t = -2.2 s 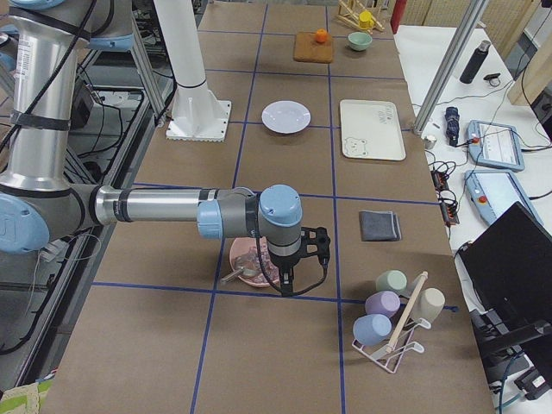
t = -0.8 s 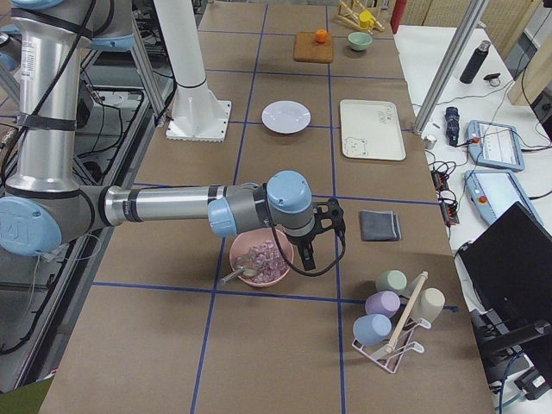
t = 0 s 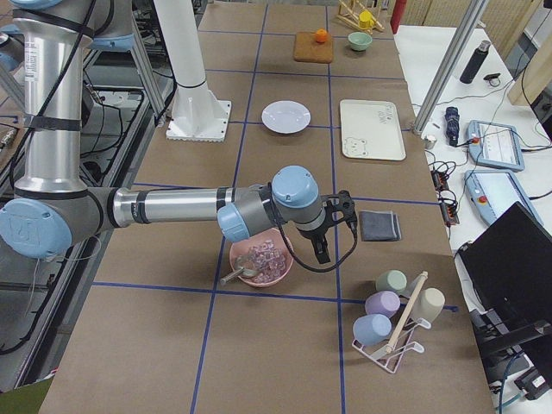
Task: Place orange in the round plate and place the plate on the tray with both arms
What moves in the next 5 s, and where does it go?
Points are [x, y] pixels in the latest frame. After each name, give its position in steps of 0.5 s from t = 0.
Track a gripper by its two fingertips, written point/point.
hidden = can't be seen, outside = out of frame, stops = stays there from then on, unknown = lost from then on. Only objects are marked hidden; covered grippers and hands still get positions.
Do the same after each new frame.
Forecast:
orange: [321, 35] [321, 35] [321, 35] [321, 35] [321, 36] [322, 36] [323, 37] [326, 37] [324, 44] [311, 68] [297, 91]
robot's left gripper: outside outside/[324, 6] [326, 15]/[321, 22] [323, 30]/[318, 37] [326, 35]/[321, 44] [325, 39]/[320, 47] [325, 41]/[321, 47] [331, 35]/[328, 40] [330, 48]/[328, 54] [315, 77]/[316, 84] [295, 98]/[296, 107]
robot's right gripper: [318, 225]/[326, 255] [326, 196]/[327, 223] [317, 178]/[315, 201] [313, 176]/[311, 197] [312, 176]/[311, 198] [313, 177]/[311, 199] [313, 178]/[312, 199] [313, 176]/[312, 197] [313, 160]/[314, 182] [311, 145]/[307, 168] [305, 134]/[299, 157]

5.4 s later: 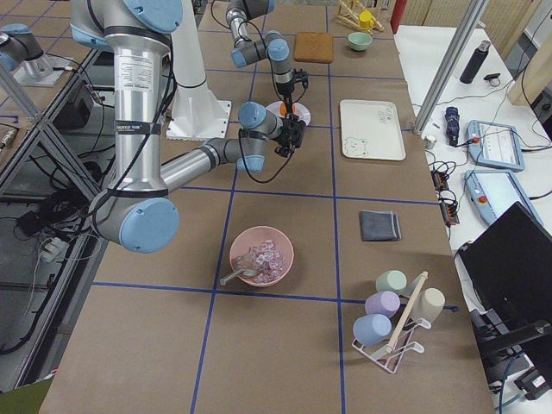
round white plate: [285, 116] [285, 116] [285, 116] [285, 116] [285, 116] [285, 116] [285, 116] [285, 116] [286, 116] [288, 115] [294, 106]
robot's left gripper: [290, 110]/[291, 119] [290, 111]/[291, 122] [300, 93]/[299, 104] [325, 51]/[321, 62] [337, 12]/[330, 22] outside/[326, 0] outside stops
robot's right gripper: [299, 129]/[293, 152] [296, 128]/[290, 150] [294, 125]/[287, 147] [287, 122]/[279, 142] [277, 119]/[269, 137] [267, 114]/[258, 133] [265, 110]/[257, 128] [272, 117]/[263, 134] [276, 119]/[269, 132] [277, 120]/[271, 130] [279, 118]/[277, 121]

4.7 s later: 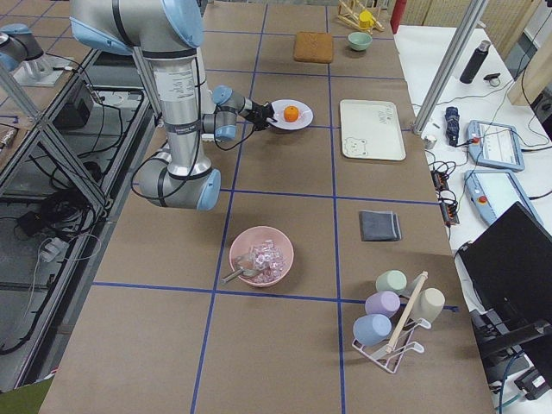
orange: [291, 114] [300, 101] [310, 88] [324, 81] [349, 97] [374, 112] [378, 117] stops
round white plate: [288, 115] [297, 101] [306, 88] [318, 81] [344, 96] [368, 110] [372, 116] stops
robot's right gripper: [277, 121]/[274, 127] [280, 114]/[279, 116] [289, 96]/[288, 97] [305, 79]/[304, 80] [334, 92]/[333, 92] [353, 110]/[352, 110] [357, 117]/[356, 117] [355, 109]/[348, 117] [342, 111]/[332, 128] [343, 135]/[339, 151] [350, 174]/[354, 193]

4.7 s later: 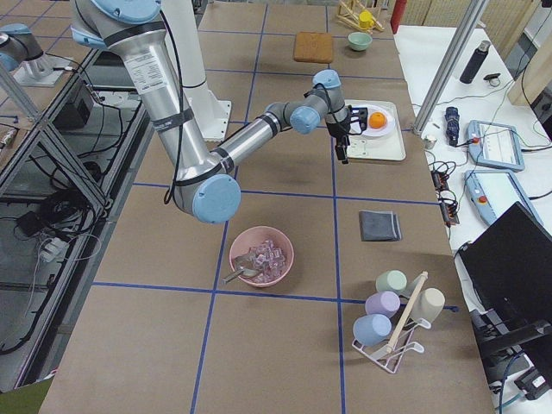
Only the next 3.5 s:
robot's right gripper: [347, 146]/[345, 163] [347, 197]/[354, 218] [316, 240]/[326, 267] [298, 256]/[306, 286] [288, 265]/[293, 296] [283, 270]/[288, 301] [285, 265]/[291, 296] [286, 264]/[291, 295]

